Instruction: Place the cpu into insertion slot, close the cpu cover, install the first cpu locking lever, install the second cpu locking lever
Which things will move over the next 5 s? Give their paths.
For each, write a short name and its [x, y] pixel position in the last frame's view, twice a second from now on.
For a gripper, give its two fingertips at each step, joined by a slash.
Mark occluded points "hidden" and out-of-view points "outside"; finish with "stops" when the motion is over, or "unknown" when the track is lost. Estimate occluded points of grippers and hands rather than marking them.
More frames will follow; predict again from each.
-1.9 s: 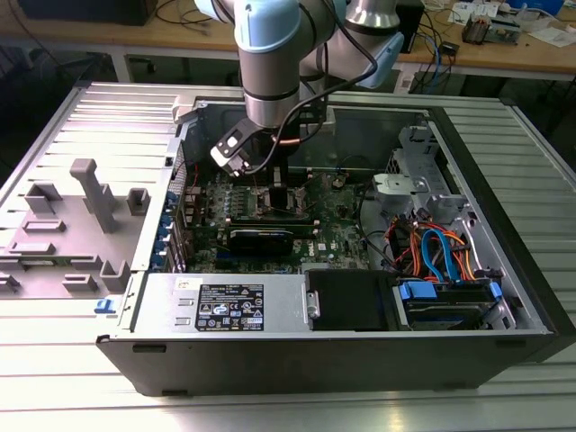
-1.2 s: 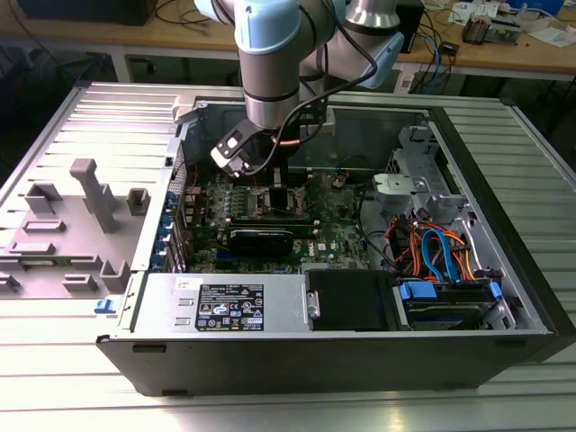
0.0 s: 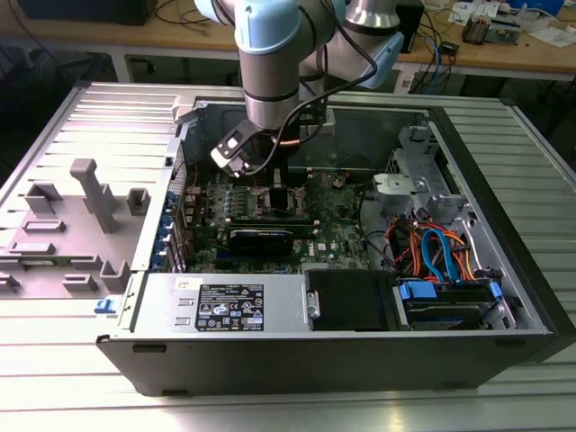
gripper: [279, 213]/[278, 193] [279, 212]/[278, 192] [278, 212]/[278, 192] [278, 210]/[277, 190] [277, 209]/[276, 189] [277, 208]/[276, 188] [279, 208]/[278, 188] [279, 206]/[279, 186] [279, 206]/[279, 186] [279, 202]/[279, 193] [279, 197]/[279, 197]

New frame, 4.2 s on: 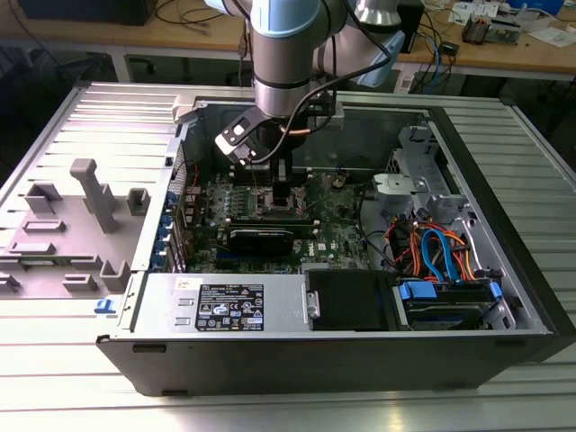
gripper: [279, 205]/[279, 189] [279, 199]/[279, 196] [279, 197]/[279, 197] [278, 197]/[278, 197] [279, 197]/[279, 197] [279, 196]/[279, 196] stops

